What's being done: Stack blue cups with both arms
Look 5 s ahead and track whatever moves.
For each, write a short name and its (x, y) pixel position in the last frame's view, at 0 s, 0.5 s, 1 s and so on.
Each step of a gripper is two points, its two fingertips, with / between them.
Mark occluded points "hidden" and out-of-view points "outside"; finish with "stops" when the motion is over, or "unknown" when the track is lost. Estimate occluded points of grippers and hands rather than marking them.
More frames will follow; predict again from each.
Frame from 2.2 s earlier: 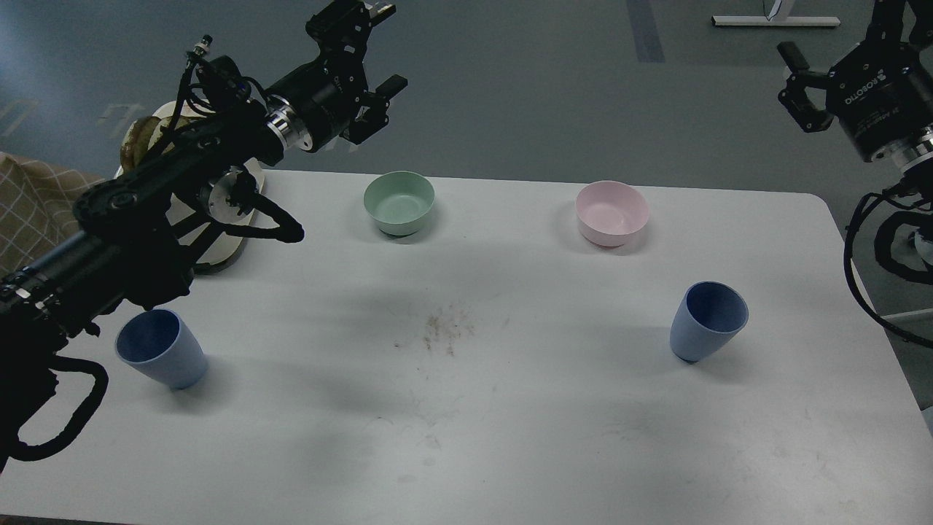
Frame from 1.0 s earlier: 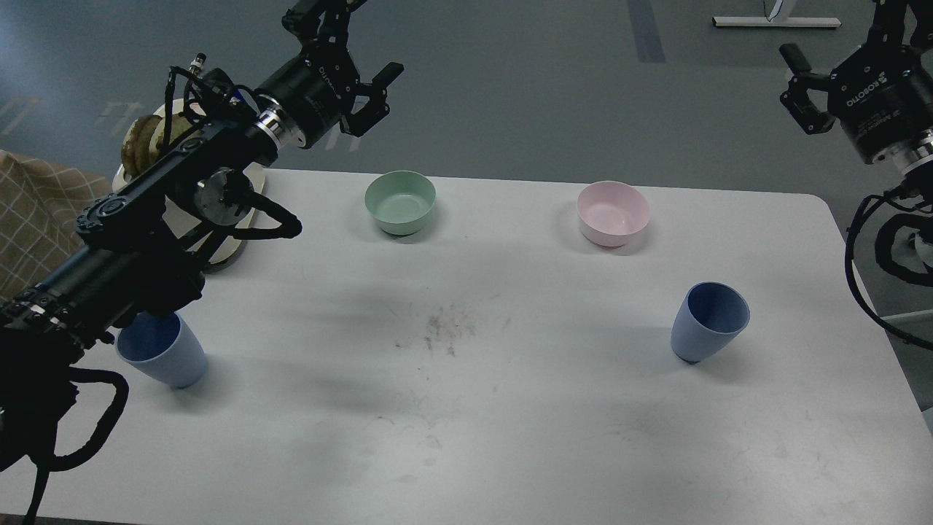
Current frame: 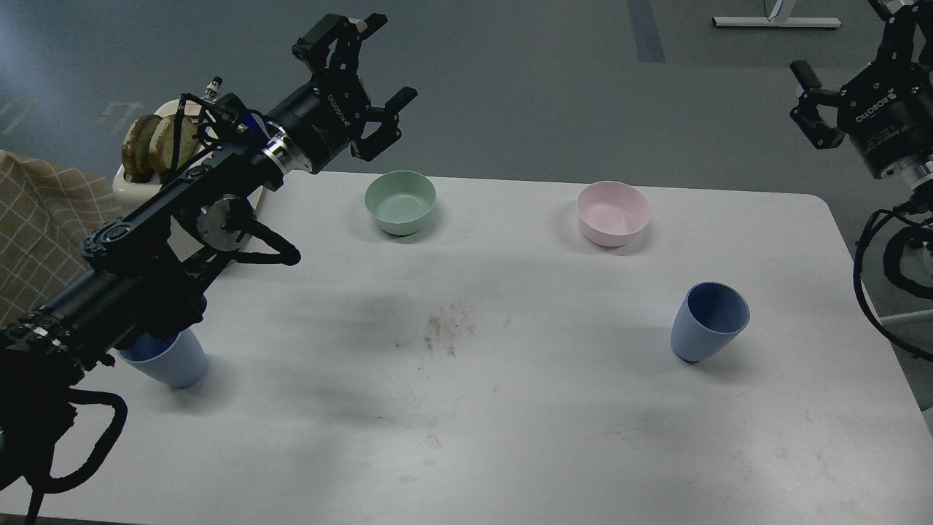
robot's left gripper: (387, 19)/(416, 87) (388, 20)/(416, 88) (392, 22)/(418, 90) (393, 22)/(419, 90) (398, 24)/(409, 91) (326, 92)/(293, 109) (192, 216)/(144, 199) (152, 286)/(101, 271) (164, 307)/(114, 293) (163, 321)/(114, 308) (163, 329)/(121, 318)
robot's right gripper: outside/(803, 57) outside/(803, 62) outside/(803, 63) (875, 3)/(802, 66) (877, 2)/(804, 65) (873, 8)/(800, 70) (859, 8)/(787, 71) (849, 22)/(779, 83) stops

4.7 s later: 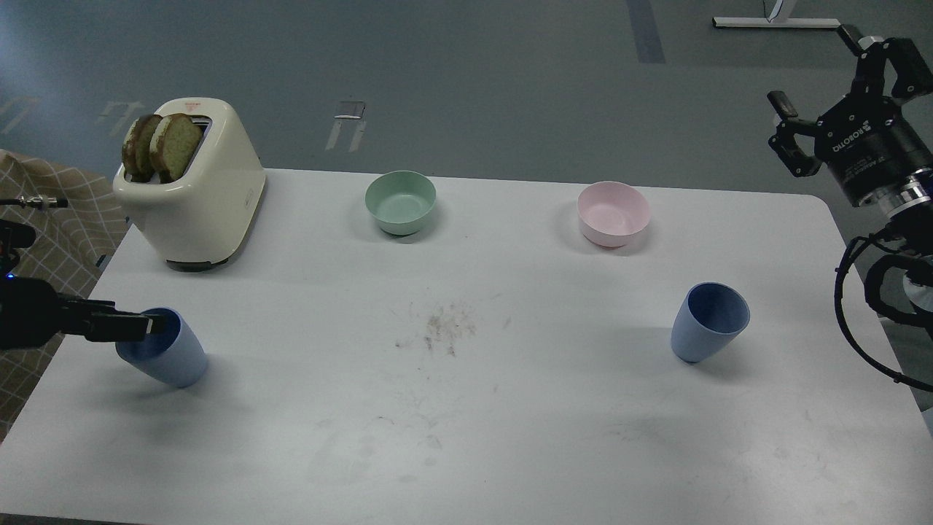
blue cup: (162, 349) (163, 345) (164, 341) (227, 299) (410, 261) (501, 286) (507, 310) (496, 320) stops
robot's left gripper: (164, 326)/(117, 313) (154, 327)/(137, 322) (141, 329)/(141, 329) (211, 281)/(211, 281) (383, 239)/(383, 239) (499, 262)/(499, 262) (507, 289)/(507, 289) (492, 302)/(490, 298) (498, 318)/(482, 271) (527, 112)/(481, 86) outside
robot's right gripper: (849, 26)/(780, 87) (850, 30)/(781, 90) (849, 30)/(780, 91) outside/(789, 43) outside outside outside outside outside outside outside/(872, 11)

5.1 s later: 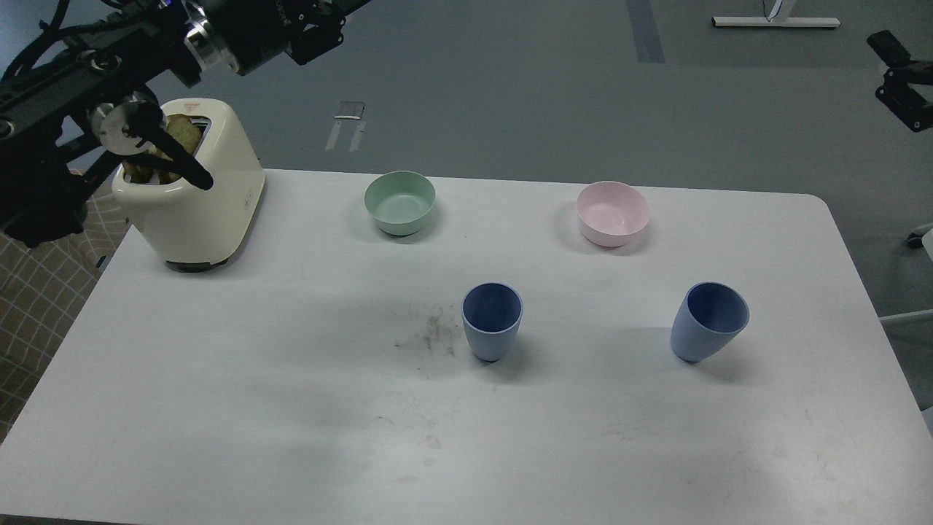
blue cup: (709, 321) (709, 321) (709, 321) (709, 321) (709, 321) (707, 322) (687, 253) (559, 179) (508, 253) (505, 280) (503, 296)
robot's left gripper: outside outside/(409, 25) outside/(411, 49) outside/(411, 68) (385, 6)/(402, 74) (378, 10)/(396, 78) (378, 14)/(396, 81) (373, 13)/(390, 80) stops
robot's right gripper: outside/(885, 35) (909, 57)/(901, 113) (791, 257)/(839, 246) (749, 302)/(794, 284) (717, 304)/(737, 295) (722, 300)/(722, 300) (704, 240)/(704, 240) (566, 154)/(566, 154) (502, 227)/(502, 227) (506, 256)/(506, 256) (506, 265)/(506, 265)

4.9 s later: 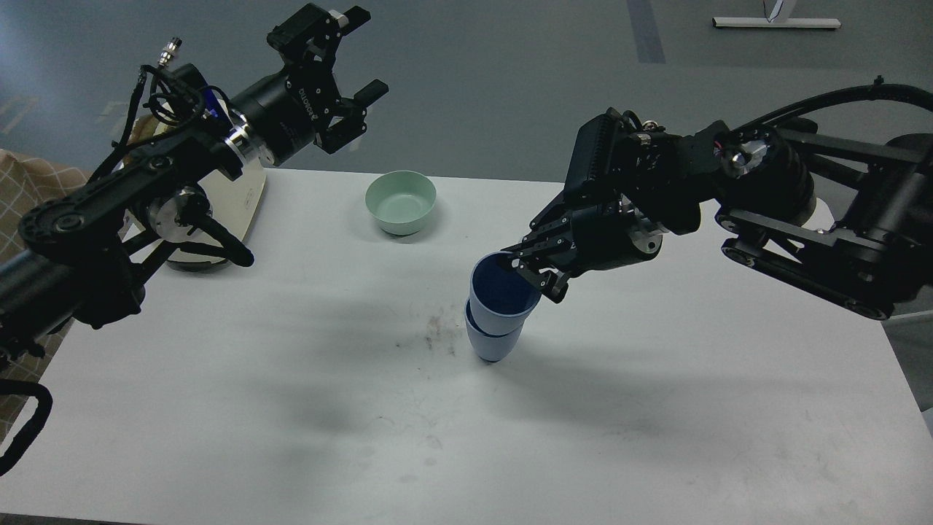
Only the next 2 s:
robot's left gripper: (369, 14)/(387, 81) (368, 19)/(386, 86) (367, 19)/(385, 86) (338, 7)/(360, 73) (365, 71)/(386, 130)
robot's right gripper: (504, 267)/(504, 267) (503, 281)/(521, 235) (509, 114)/(552, 65) outside outside/(695, 44)

